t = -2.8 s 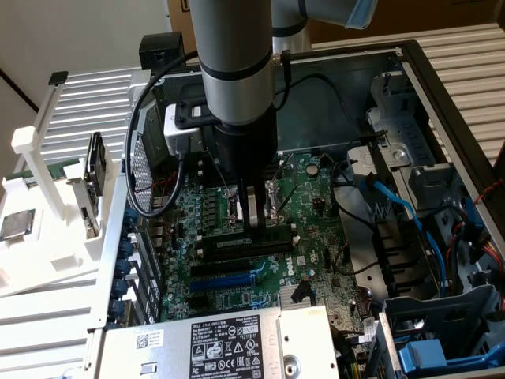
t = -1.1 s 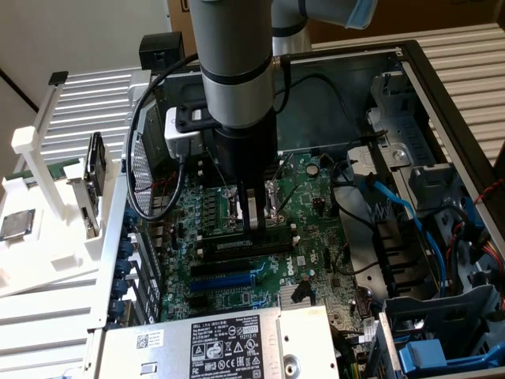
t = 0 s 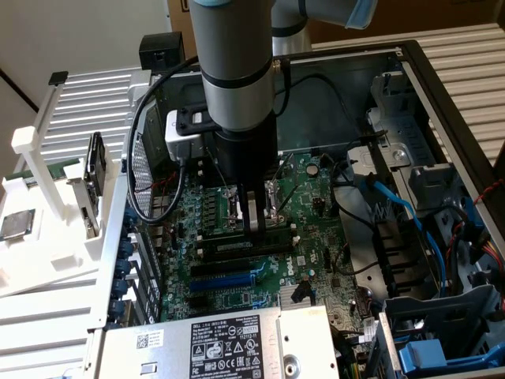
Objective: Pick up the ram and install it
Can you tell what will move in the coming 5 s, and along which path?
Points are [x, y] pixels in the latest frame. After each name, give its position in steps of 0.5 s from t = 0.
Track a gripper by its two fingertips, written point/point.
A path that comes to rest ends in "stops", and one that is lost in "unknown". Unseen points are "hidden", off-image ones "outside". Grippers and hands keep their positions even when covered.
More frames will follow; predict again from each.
black robot gripper: [256, 245]/[256, 240] [256, 245]/[256, 240] [257, 247]/[255, 238] [257, 249]/[255, 235] [257, 247]/[255, 232] [257, 244]/[254, 229] [256, 241]/[254, 226] stops

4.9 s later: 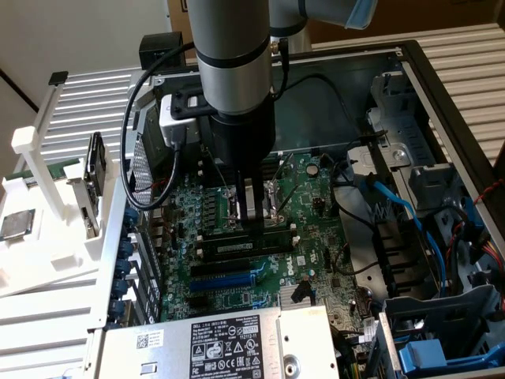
black robot gripper: [255, 236]/[252, 223] [254, 235]/[252, 225] [253, 234]/[252, 228] [252, 233]/[251, 229] [251, 234]/[250, 230] [250, 235]/[249, 231] [250, 235]/[249, 231] stops

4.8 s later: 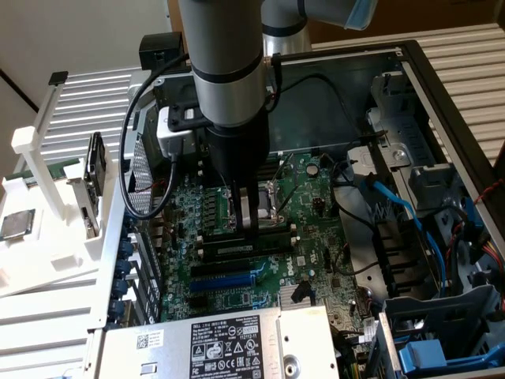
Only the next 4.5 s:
black robot gripper: [250, 238]/[249, 235] [250, 239]/[249, 235] [250, 237]/[249, 233] [249, 233]/[249, 229] [249, 230]/[249, 226] stops

